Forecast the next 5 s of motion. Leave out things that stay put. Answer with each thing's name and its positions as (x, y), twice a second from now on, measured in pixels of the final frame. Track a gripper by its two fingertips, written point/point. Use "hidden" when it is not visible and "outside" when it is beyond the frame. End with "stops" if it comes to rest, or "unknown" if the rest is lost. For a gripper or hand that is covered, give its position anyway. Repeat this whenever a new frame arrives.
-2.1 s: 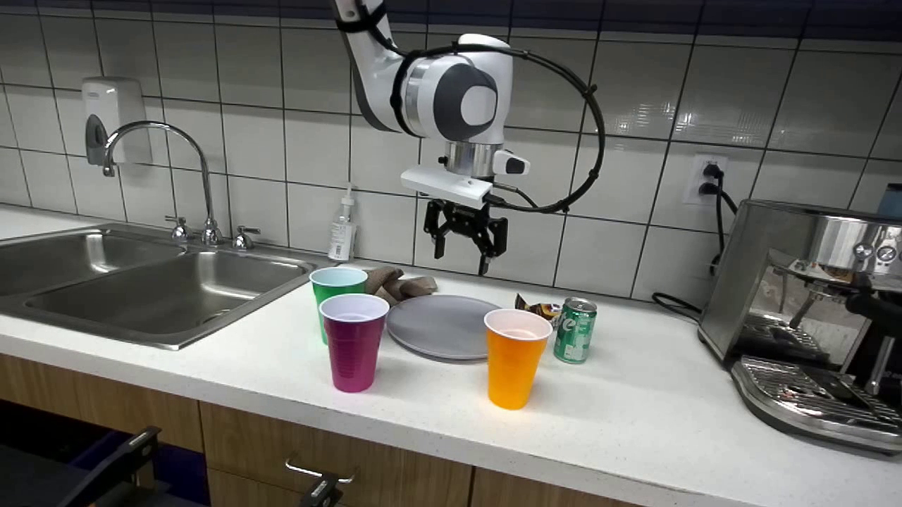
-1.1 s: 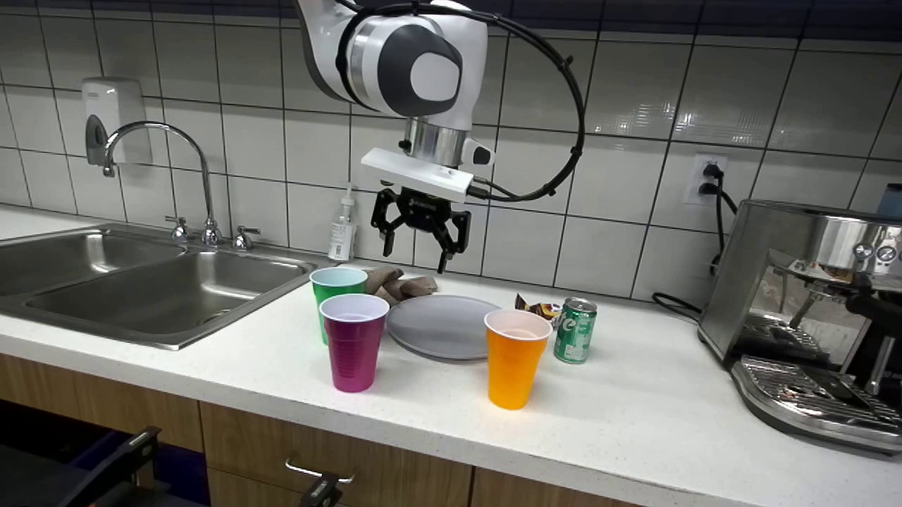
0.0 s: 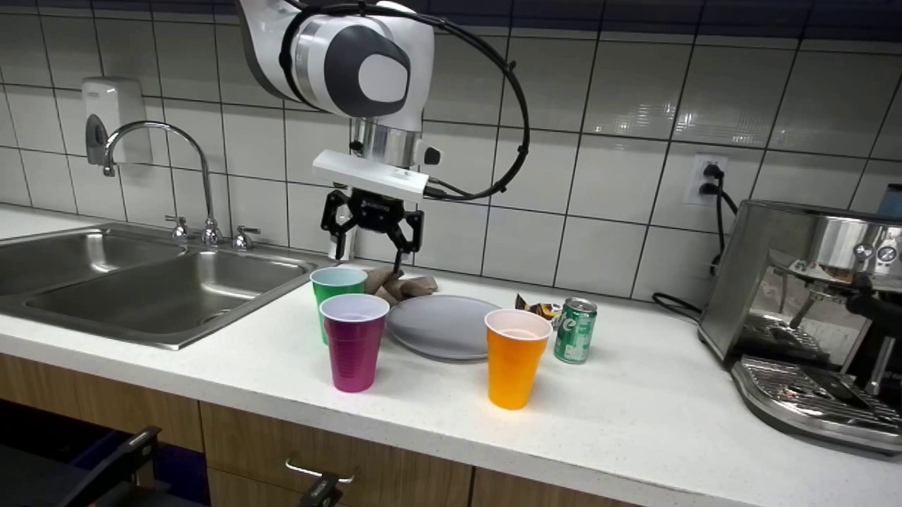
green plastic cup: (340, 307) (340, 307) (340, 307) (340, 307) (340, 307) (340, 307) (338, 307) (333, 303) (341, 290) (366, 272) (389, 267)
gripper: (395, 271)/(342, 260) (394, 270)/(341, 259) (393, 272)/(340, 261) (392, 276)/(340, 265) (391, 281)/(339, 273) (387, 288)/(340, 283) (368, 293)/(351, 291) (359, 292)/(356, 292) (360, 279)/(358, 279) (391, 261)/(388, 261) (411, 259)/(409, 259)

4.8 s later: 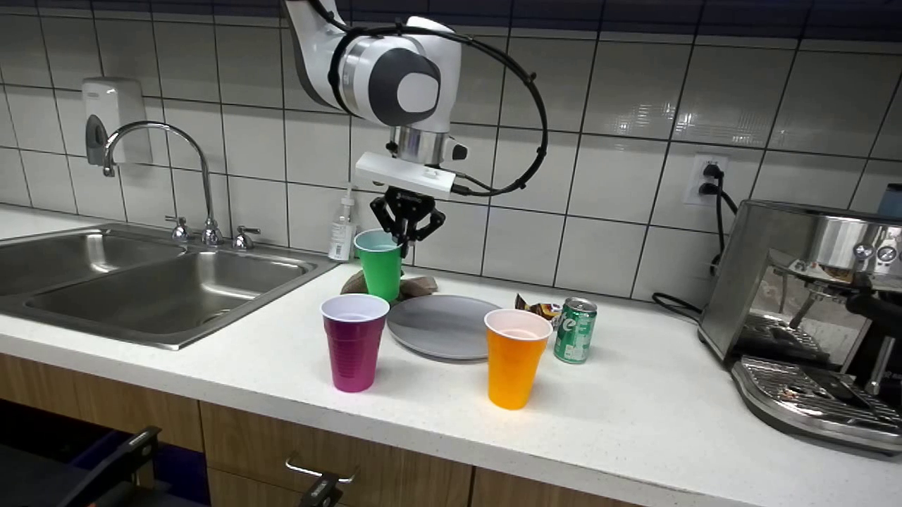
green plastic cup: (381, 265) (402, 271) (421, 275) (430, 266) (438, 279) (443, 283) stops
gripper: (403, 257)/(400, 256) (425, 268)/(423, 267) (442, 267)/(440, 267) (451, 259)/(449, 258) (457, 275)/(455, 275) (461, 279)/(460, 278) (467, 282)/(457, 278) (478, 282)/(446, 272) (478, 272)/(438, 261) (477, 257)/(433, 247) (466, 261)/(419, 252)

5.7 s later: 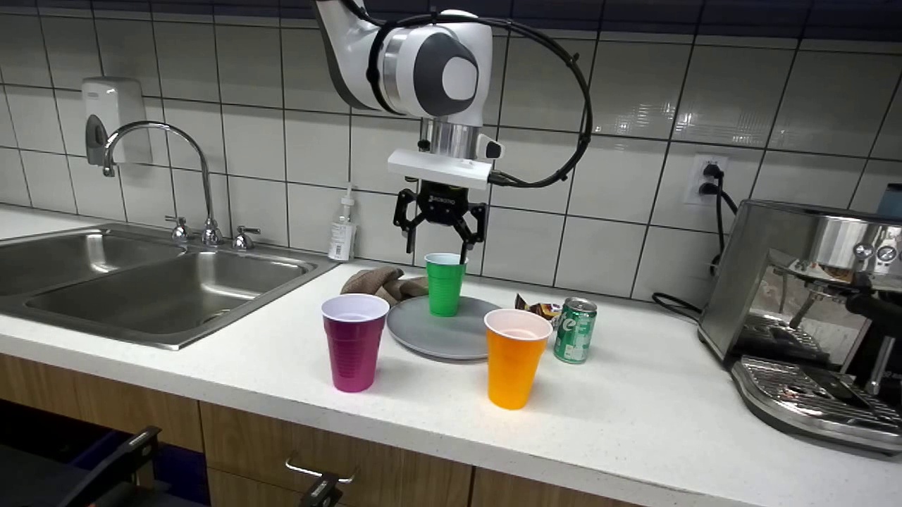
gripper: (461, 263)/(412, 254) (460, 263)/(411, 255) (456, 255)/(404, 248) (452, 254)/(398, 247) (449, 266)/(391, 259) (440, 284)/(380, 276) (434, 293)/(373, 286) (430, 298)/(368, 294) (430, 305)/(368, 305) (429, 316)/(369, 317) (417, 326)/(383, 326)

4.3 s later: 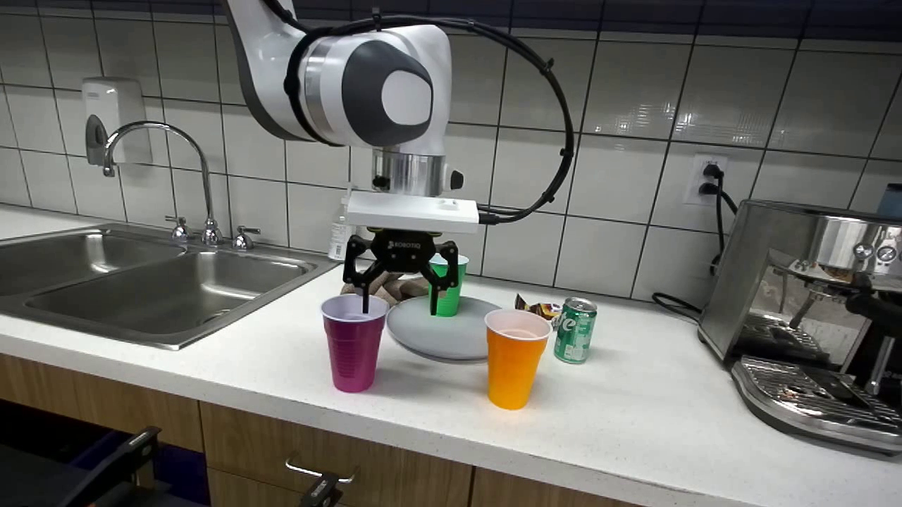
purple plastic cup: (354, 341) (354, 341) (364, 339) (360, 336) (357, 329) (364, 302) (371, 275) (384, 275) (400, 282) (406, 288) (409, 294)
gripper: (430, 311)/(368, 311) (425, 321)/(375, 322) (407, 329)/(392, 330) (398, 324)/(395, 324) (387, 314)/(383, 314) (388, 279)/(385, 279) (400, 267)/(396, 266) (411, 268)/(408, 268) (424, 274)/(421, 273) (429, 279)/(426, 279) (433, 285)/(430, 285)

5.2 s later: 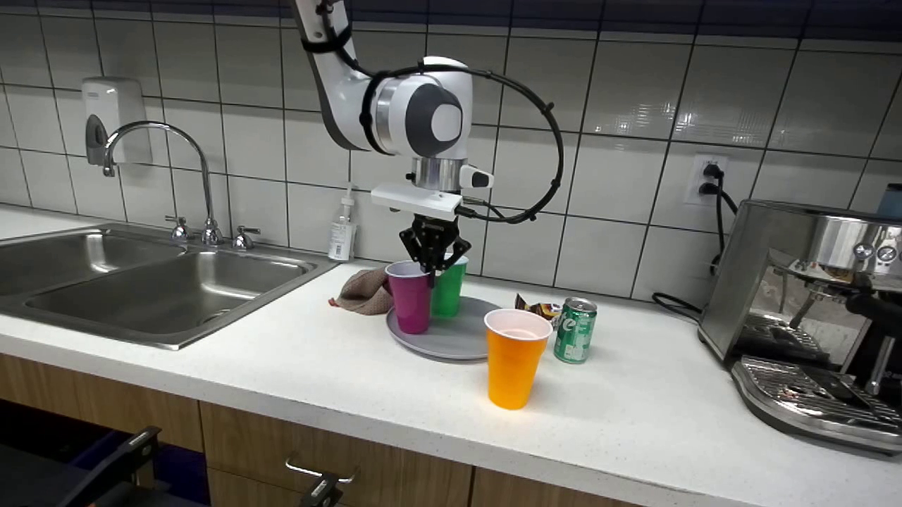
gripper: (433, 287)/(430, 286) (447, 284)/(419, 278) (462, 265)/(417, 256) (470, 260)/(422, 251) (469, 262)/(421, 253) (473, 263)/(426, 253) (490, 262)/(443, 250) (499, 270)/(451, 258) (499, 282)/(451, 268) (509, 289)/(460, 275) (512, 298)/(463, 284)

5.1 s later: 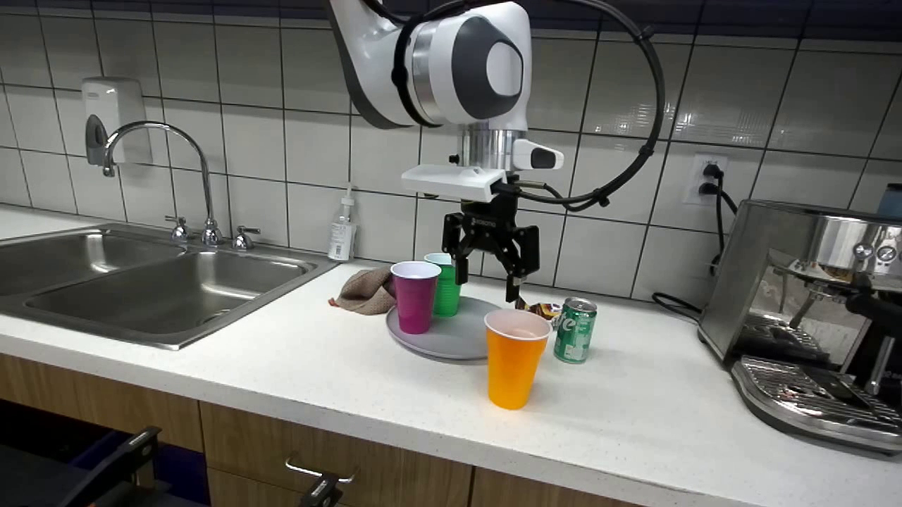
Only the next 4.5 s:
orange plastic cup: (514, 356) (514, 356) (514, 356) (514, 356) (507, 356) (504, 353) (508, 339) (511, 320) (507, 300) (503, 290)
gripper: (512, 300)/(462, 285) (510, 311)/(461, 296) (508, 320)/(459, 305) (503, 328)/(464, 315) (487, 328)/(476, 324) (484, 324)/(481, 323) (489, 312)/(486, 311) (490, 294)/(487, 294) (487, 274)/(484, 274) (482, 270)/(479, 270)

